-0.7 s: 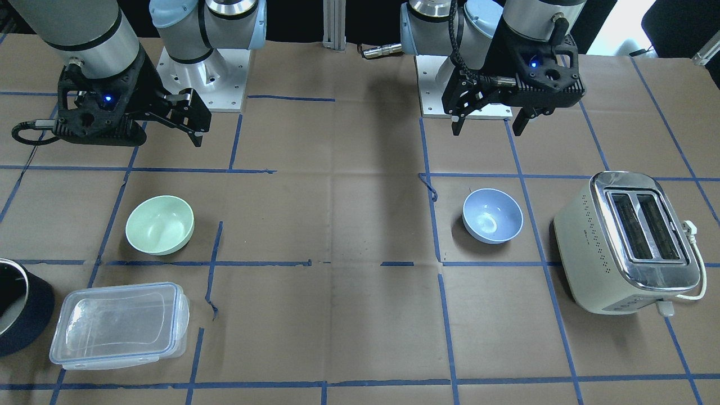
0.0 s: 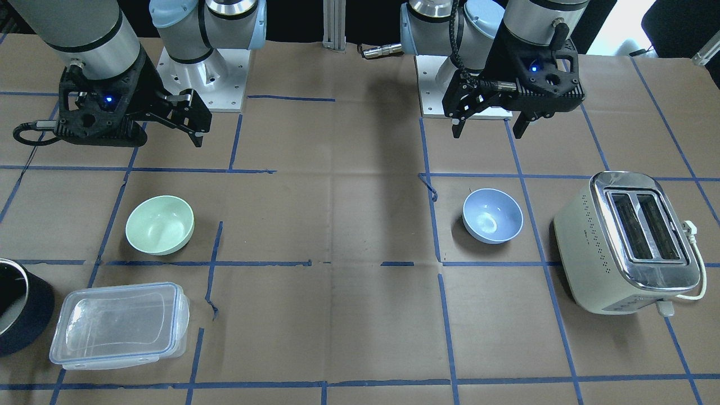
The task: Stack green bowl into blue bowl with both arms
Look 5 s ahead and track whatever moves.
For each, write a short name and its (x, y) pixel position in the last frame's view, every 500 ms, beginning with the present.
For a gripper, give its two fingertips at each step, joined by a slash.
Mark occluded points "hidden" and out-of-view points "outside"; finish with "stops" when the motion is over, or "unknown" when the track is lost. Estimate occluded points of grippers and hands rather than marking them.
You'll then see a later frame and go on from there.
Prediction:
green bowl: (160, 225) (160, 225) (160, 225) (160, 225) (160, 225) (160, 225) (160, 225) (155, 224) (149, 222) (137, 210) (140, 199)
blue bowl: (493, 216) (493, 216) (493, 216) (493, 216) (492, 216) (489, 217) (475, 226) (412, 238) (342, 250) (332, 250) (327, 253)
robot's left gripper: (513, 135)/(458, 134) (520, 138)/(465, 139) (507, 169)/(460, 169) (483, 209)/(443, 209) (473, 213)/(441, 214) (460, 216)/(454, 216) (452, 221)/(450, 221) (372, 236)/(371, 236) (306, 239)/(304, 238) (308, 238)/(300, 235) (342, 222)/(299, 212)
robot's right gripper: (199, 142)/(140, 140) (182, 146)/(124, 143) (116, 149)/(61, 152) (94, 165)/(44, 169) (117, 192)/(72, 194) (151, 216)/(111, 216) (152, 220)/(122, 220) (135, 225)/(129, 225) (118, 221)/(116, 221) (107, 204)/(104, 204) (114, 202)/(112, 202)

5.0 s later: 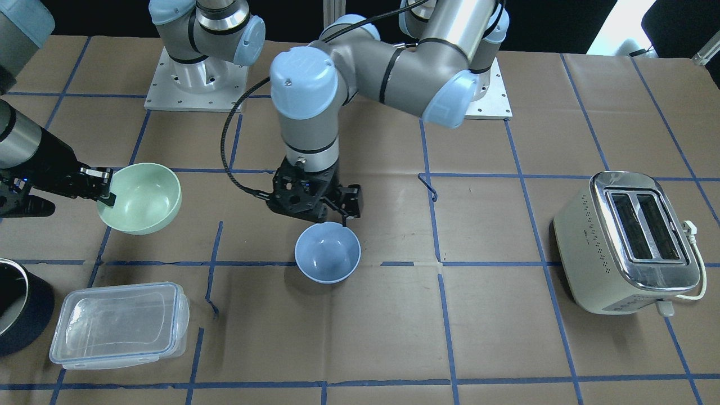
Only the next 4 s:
green bowl: (140, 199) (200, 212) (261, 225) (322, 238) (328, 244) (327, 249) stops
robot's left gripper: (342, 222)/(299, 212) (445, 165)/(391, 157) (486, 140)/(432, 134) (497, 138)/(443, 134) (501, 142)/(446, 139) stops
robot's right gripper: (114, 202)/(112, 202) (171, 212)/(168, 212) (254, 219)/(251, 219) (299, 233)/(296, 233) (303, 242)/(301, 241) (303, 241)/(299, 241) (310, 237)/(270, 230) (263, 189)/(210, 182) (200, 151)/(143, 148)

